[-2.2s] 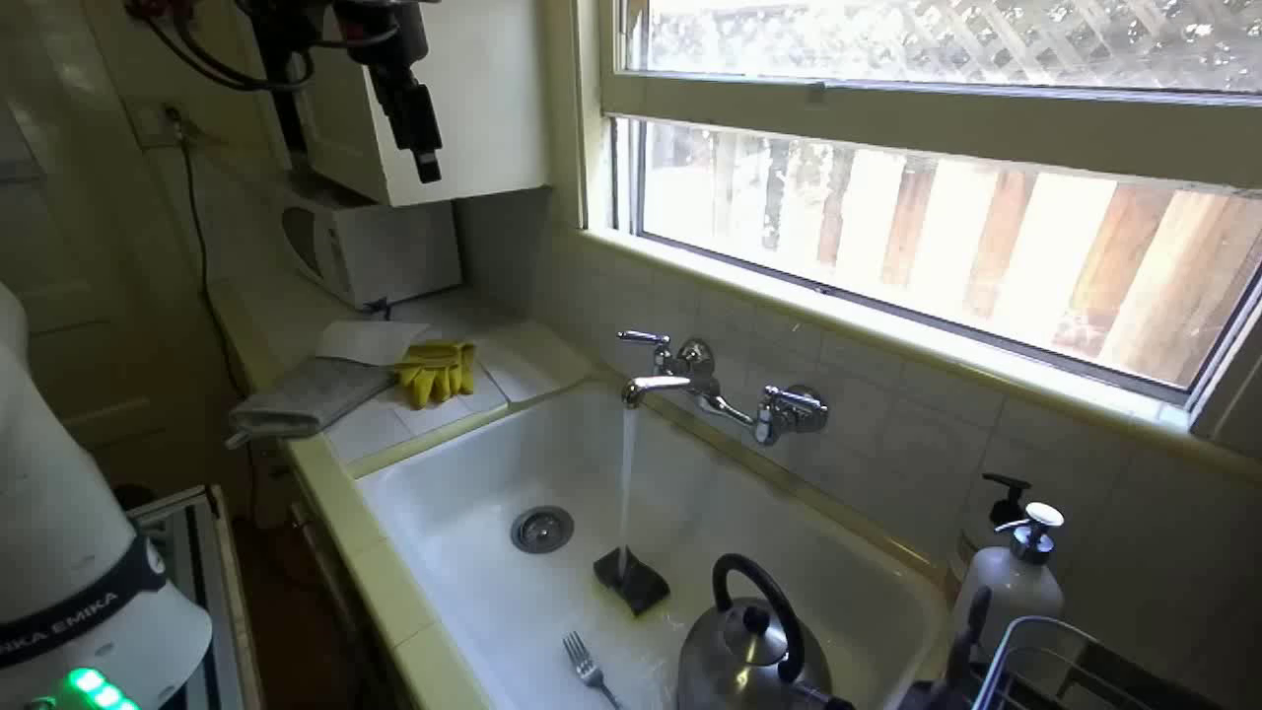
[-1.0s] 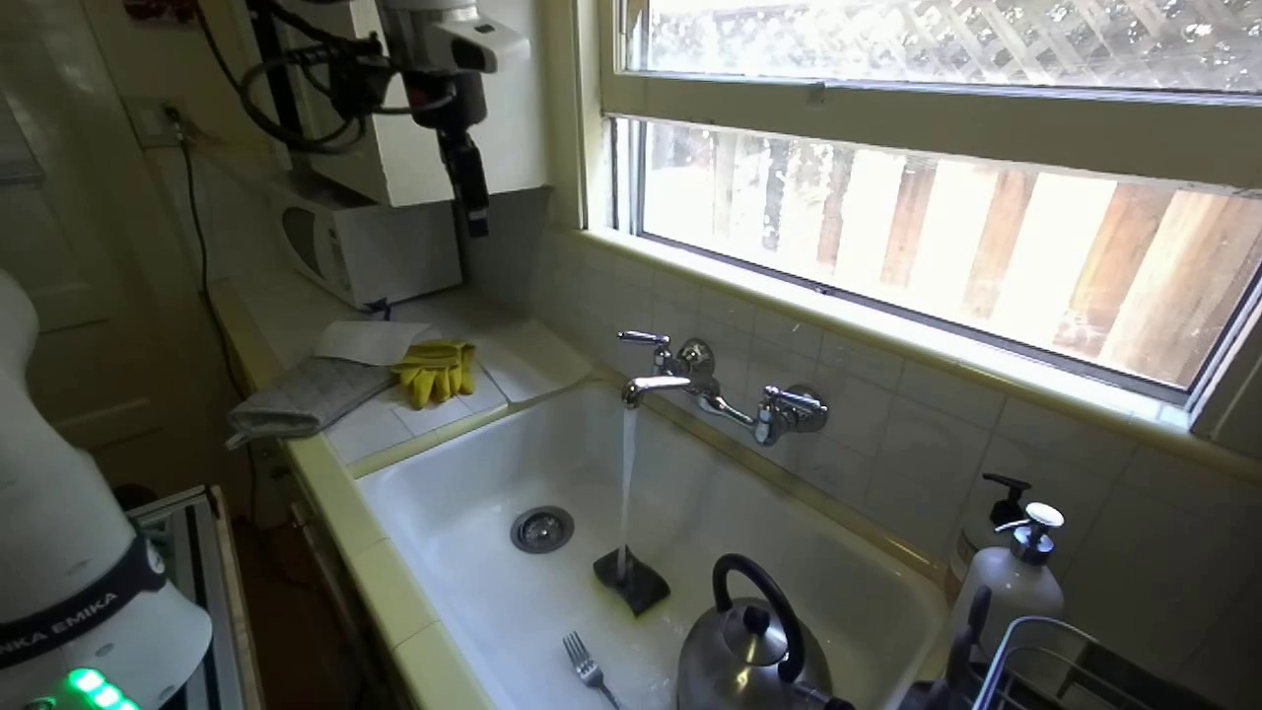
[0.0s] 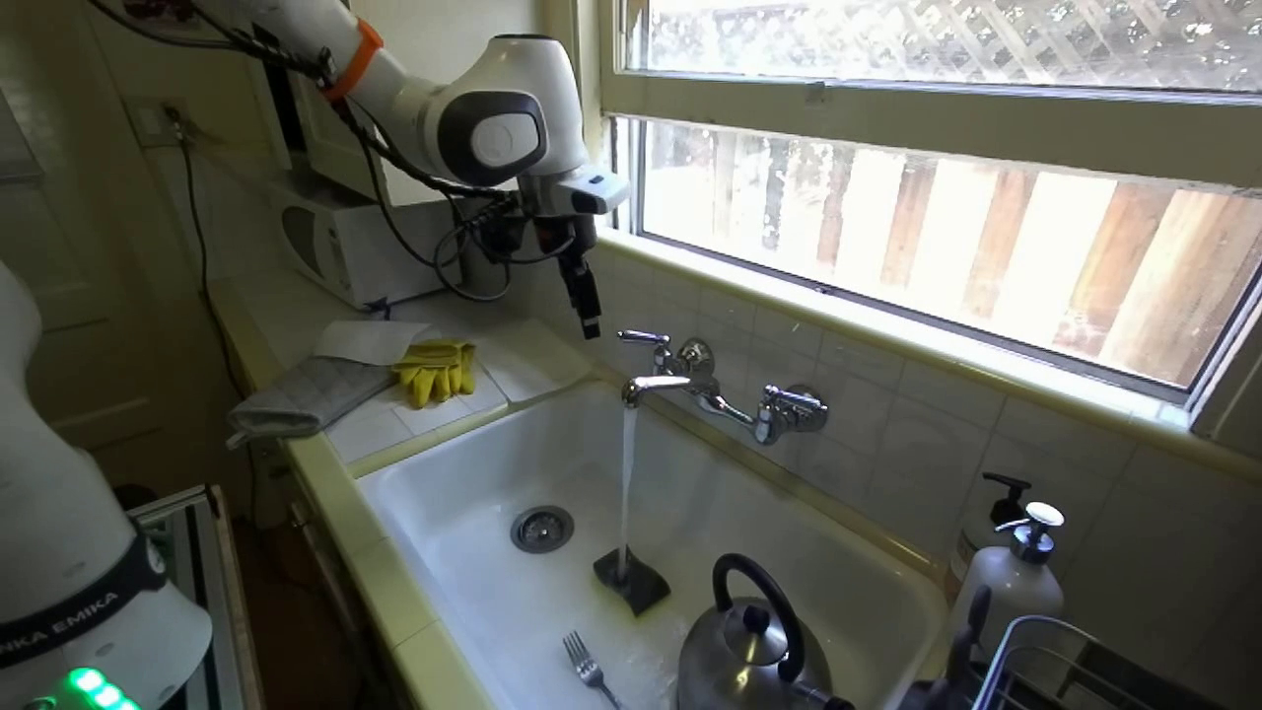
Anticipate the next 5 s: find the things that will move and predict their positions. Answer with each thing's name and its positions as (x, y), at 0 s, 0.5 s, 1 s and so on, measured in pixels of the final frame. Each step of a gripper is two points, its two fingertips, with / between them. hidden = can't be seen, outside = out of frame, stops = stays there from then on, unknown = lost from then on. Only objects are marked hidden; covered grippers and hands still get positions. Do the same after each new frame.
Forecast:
gripper: (593, 337)/(579, 308) (617, 342)/(606, 312) (620, 348)/(609, 318) (627, 349)/(624, 314) (637, 353)/(637, 316) (641, 352)/(639, 316) (641, 350)/(641, 314) (644, 349)/(646, 313) (645, 350)/(649, 314) (624, 336)/(625, 302) (593, 333)/(590, 300)

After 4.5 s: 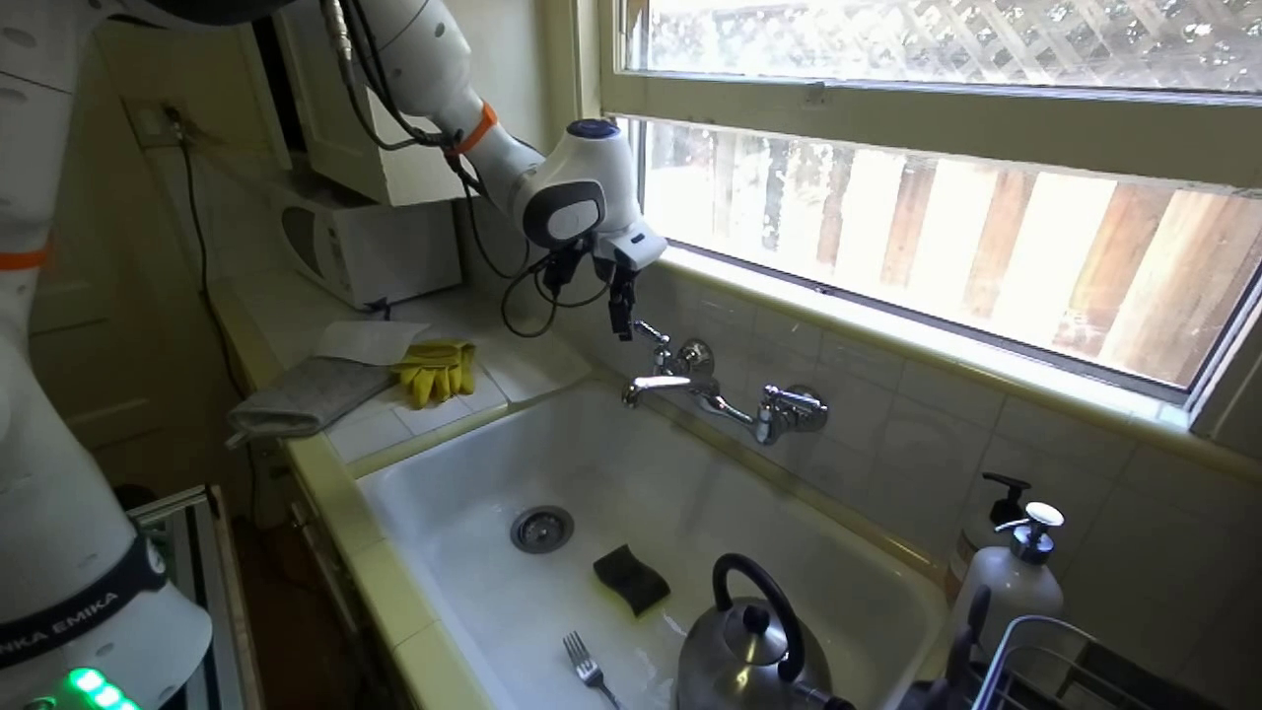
gripper: (627, 339)/(628, 304) (592, 332)/(590, 299) (611, 345)/(593, 314) (628, 342)/(597, 315) (635, 372)/(601, 345) (651, 394)/(616, 366) (648, 404)/(615, 374) (656, 394)/(629, 360) (647, 389)/(627, 352) (642, 378)/(627, 342) (636, 364)/(622, 330)

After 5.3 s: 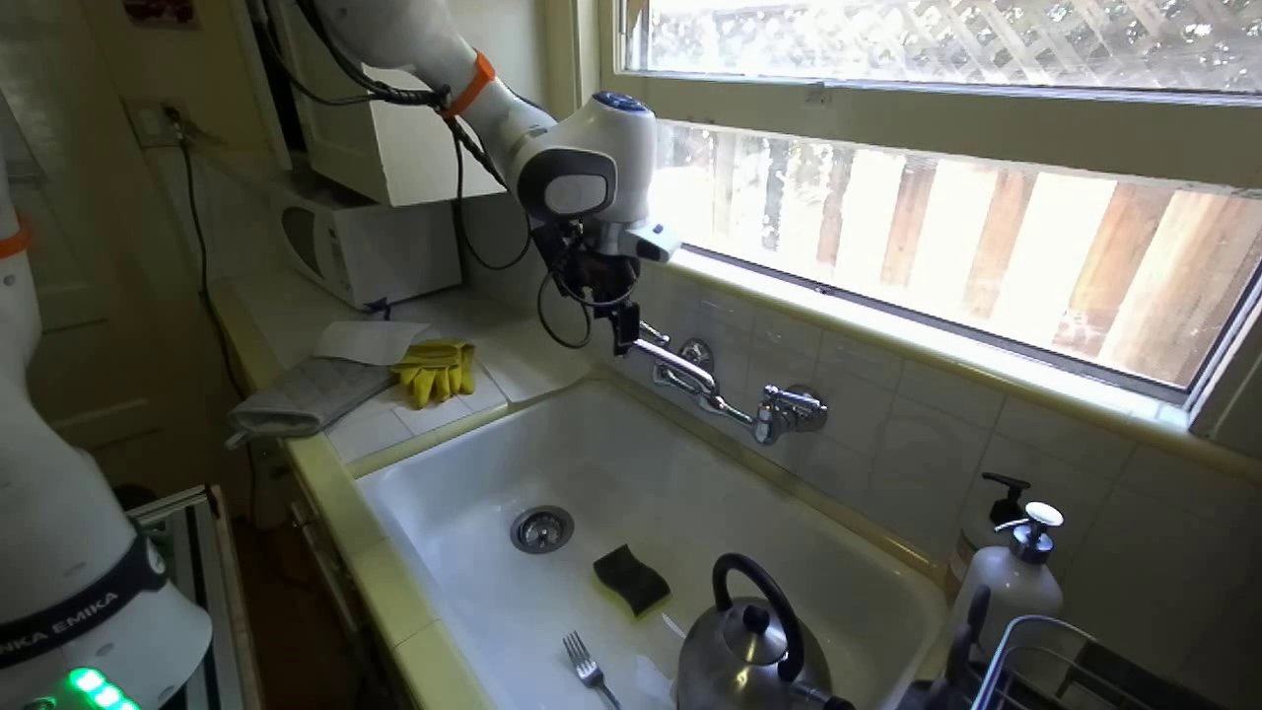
gripper: (620, 353)/(600, 320) (589, 364)/(557, 333) (570, 432)/(545, 399) (567, 480)/(566, 438) (574, 524)/(594, 478) (578, 537)/(604, 491) (584, 542)/(611, 498) (583, 562)/(617, 521) (592, 575)/(629, 540) (601, 583)/(638, 547) (609, 587)/(644, 551)

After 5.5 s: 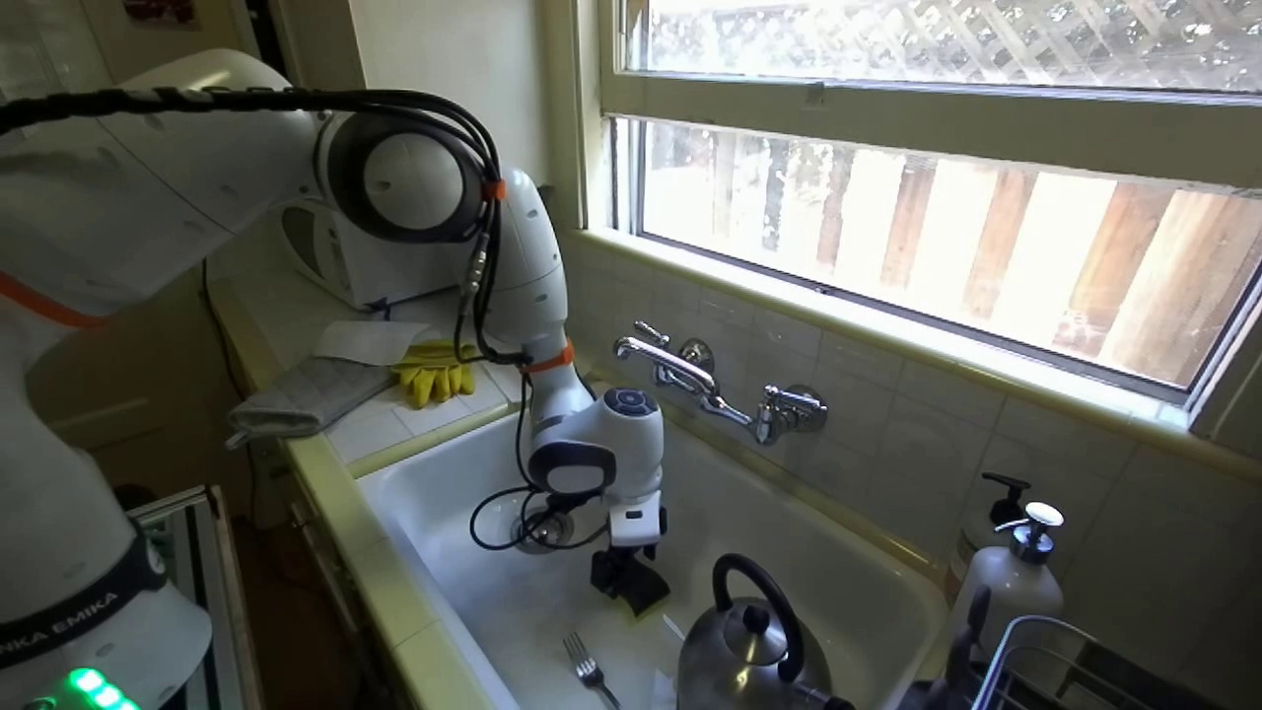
yellow and dark green sponge: (631, 582) (634, 580) (637, 569) (637, 556) (639, 550) (639, 556) (639, 568) stops
gripper: (613, 592)/(646, 557) (618, 593)/(641, 567) (631, 579)/(638, 572) (636, 565)/(639, 562) (636, 558)/(639, 555) (635, 561)/(637, 558) (627, 568)/(643, 549) (622, 567)/(652, 529) (626, 558)/(655, 517) (637, 549)/(661, 504) (635, 553)/(657, 507)

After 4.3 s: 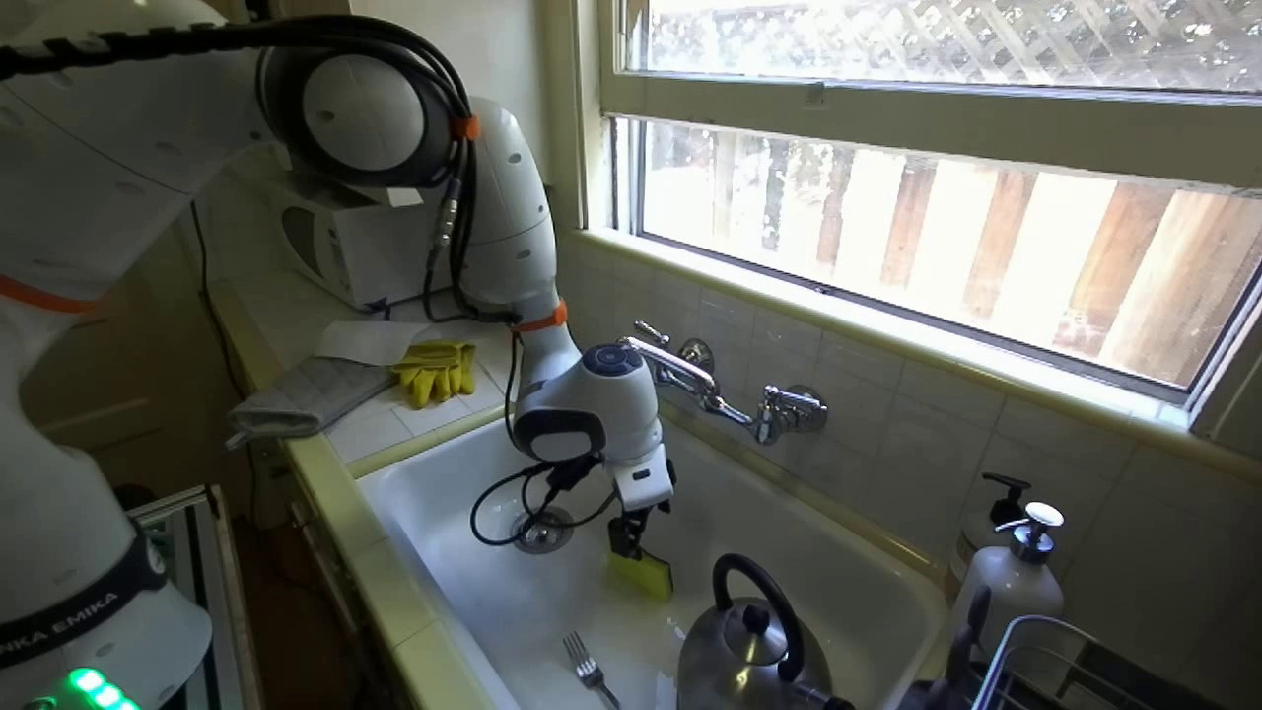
yellow and dark green sponge: (639, 570) (639, 571) (637, 574) (625, 590) (619, 598) (619, 598) (619, 598) (622, 595) (626, 591) stops
gripper: (636, 554)/(662, 511) (638, 546)/(660, 500) (631, 565)/(654, 517) (614, 573)/(638, 526) (604, 580)/(630, 535) (605, 591)/(629, 547) (602, 606)/(626, 562) (609, 608)/(632, 565) (615, 604)/(628, 579) (615, 605)/(638, 562) (616, 601)/(635, 566)

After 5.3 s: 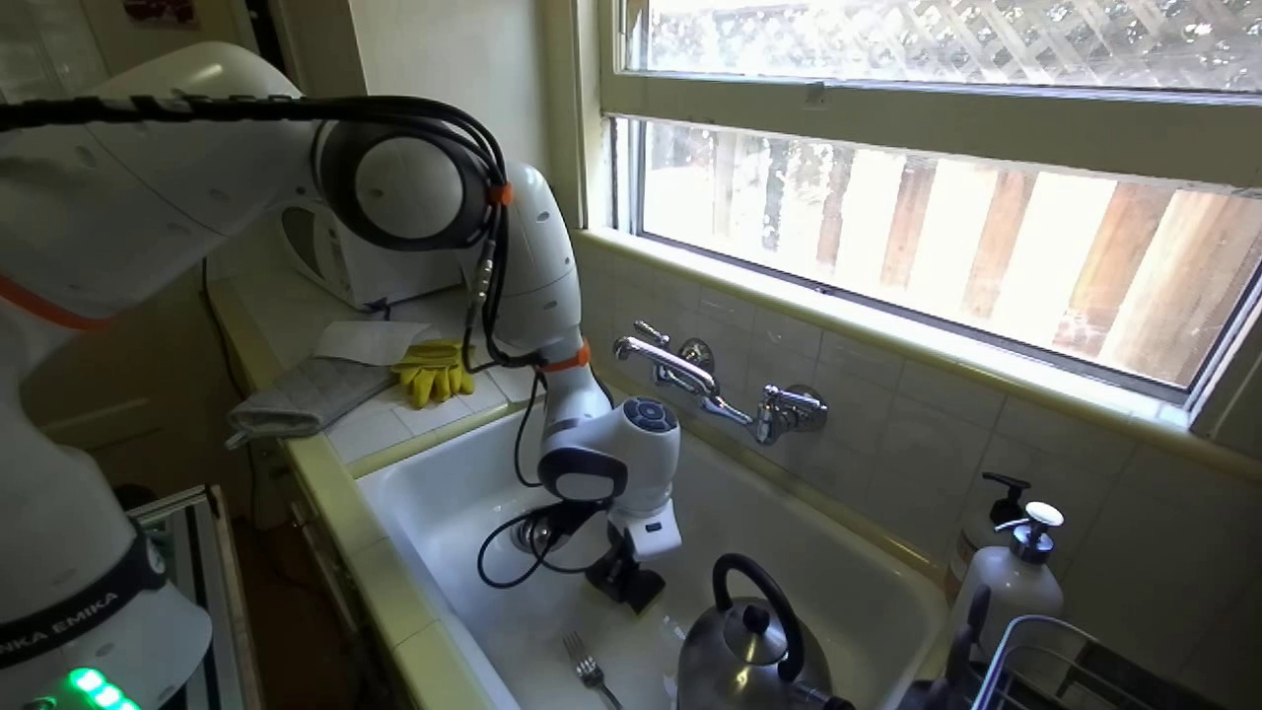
yellow and dark green sponge: (625, 582) (627, 580) (630, 570) (633, 560) (634, 552) (631, 552) (629, 554) (623, 570) (621, 584) stops
gripper: (617, 597)/(629, 574) (622, 590)/(626, 581) (630, 575)/(634, 568) (635, 560)/(639, 553) (630, 560)/(634, 553) (627, 561)/(631, 553) (623, 564)/(629, 553) (611, 577)/(629, 542) (602, 579)/(625, 537) (592, 586)/(615, 544) (594, 589)/(614, 551)

